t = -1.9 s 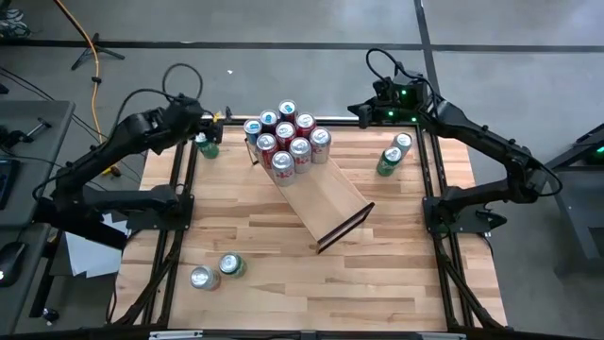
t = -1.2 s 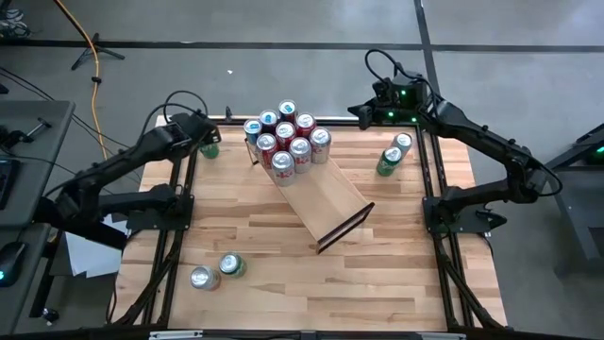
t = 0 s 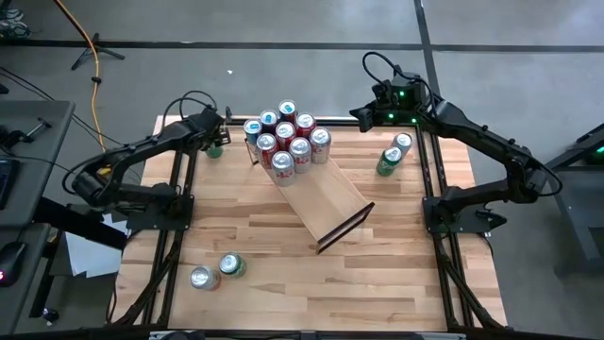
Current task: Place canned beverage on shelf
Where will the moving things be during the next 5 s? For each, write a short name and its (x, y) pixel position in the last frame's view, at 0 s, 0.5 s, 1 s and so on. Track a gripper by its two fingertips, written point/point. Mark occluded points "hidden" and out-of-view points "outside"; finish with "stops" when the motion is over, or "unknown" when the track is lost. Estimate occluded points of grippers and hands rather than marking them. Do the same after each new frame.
green soda can: (210, 145) (207, 127) (202, 102) (209, 105) (236, 126) (255, 148) (282, 179) (294, 184) (306, 190) stops
robot's left gripper: (201, 142)/(214, 140) (196, 125)/(208, 123) (190, 92)/(196, 96) (209, 94)/(207, 104) (238, 111)/(232, 125) (250, 130)/(244, 145) (282, 166)/(283, 183) (303, 185)/(306, 201) (305, 178)/(311, 192) (303, 177)/(310, 193) (299, 162)/(307, 179)

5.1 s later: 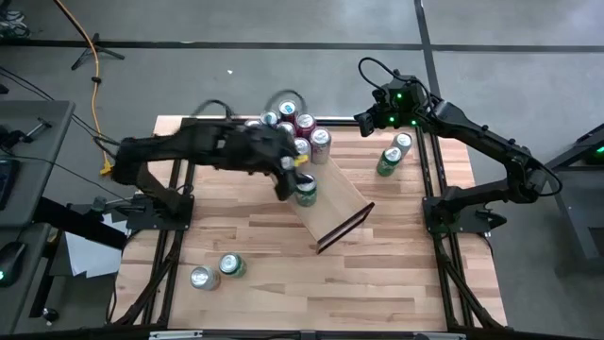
robot's left gripper: (300, 156)/(307, 174) (268, 147)/(269, 149) (248, 159)/(248, 159) (227, 142)/(227, 142) (229, 143)/(229, 143) (229, 141)/(229, 141) (229, 142)/(229, 142) (232, 147)/(232, 147) stops
robot's right gripper: (354, 117)/(354, 117) (355, 126)/(355, 126) (353, 170)/(353, 170) (324, 196)/(324, 196) (313, 197)/(313, 197) (307, 192)/(307, 192) (333, 189)/(333, 189) (361, 163)/(361, 163) stops

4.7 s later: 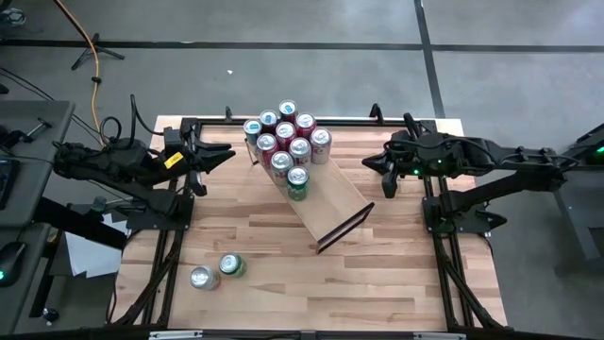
robot's right gripper: (362, 162)/(362, 162) (362, 162)/(362, 162) (363, 162)/(363, 162) (363, 163)/(363, 163) (363, 163)/(363, 163) (365, 156)/(365, 156) (390, 150)/(405, 146) (384, 147)/(404, 144) (385, 159)/(404, 156) (375, 156)/(394, 157) (375, 153)/(391, 153)

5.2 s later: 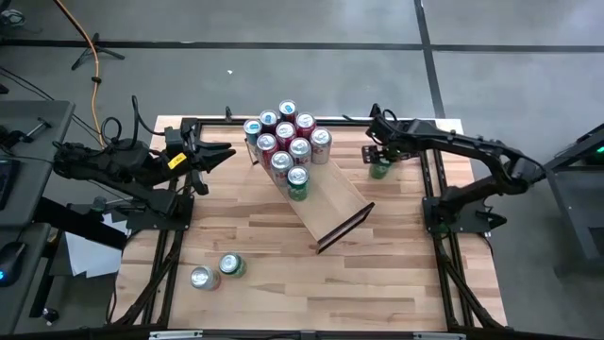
green soda can: (381, 164) (357, 160) (336, 160) (329, 175) (326, 183) (324, 183) (324, 184) (328, 186) (328, 186) (326, 185) (323, 180)
robot's right gripper: (373, 158)/(389, 156) (364, 146)/(376, 140) (332, 168)/(341, 152) (326, 187)/(334, 170) (322, 187)/(331, 170) (321, 189)/(331, 172) (318, 189)/(330, 169) (333, 190)/(331, 165) (334, 190)/(326, 166) (334, 191)/(326, 169) (327, 187)/(330, 168)

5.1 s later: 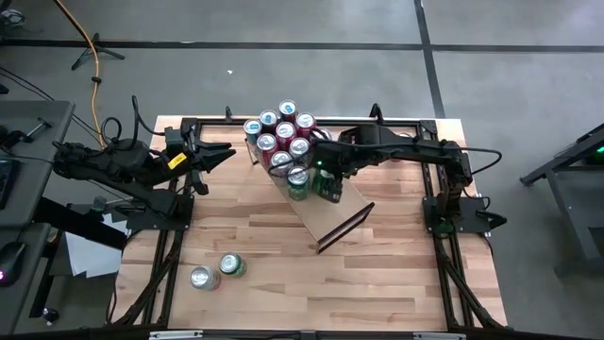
robot's right gripper: (325, 183)/(332, 166) (324, 181)/(337, 165) (324, 183)/(335, 165) (322, 183)/(334, 165) (320, 183)/(331, 165) (318, 184)/(332, 164) (322, 191)/(329, 165) (328, 190)/(323, 163) (329, 189)/(319, 163) stops

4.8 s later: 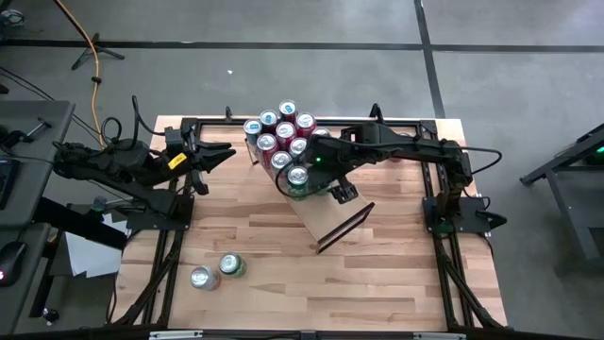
robot's right gripper: (327, 189)/(316, 164) (323, 180)/(320, 161) (318, 175)/(324, 157) (318, 176)/(324, 157) (318, 177)/(324, 158) (316, 178)/(323, 155) (320, 176)/(322, 150) (338, 173)/(344, 147) (362, 187)/(368, 169) (331, 185)/(332, 184) (328, 176)/(328, 176)

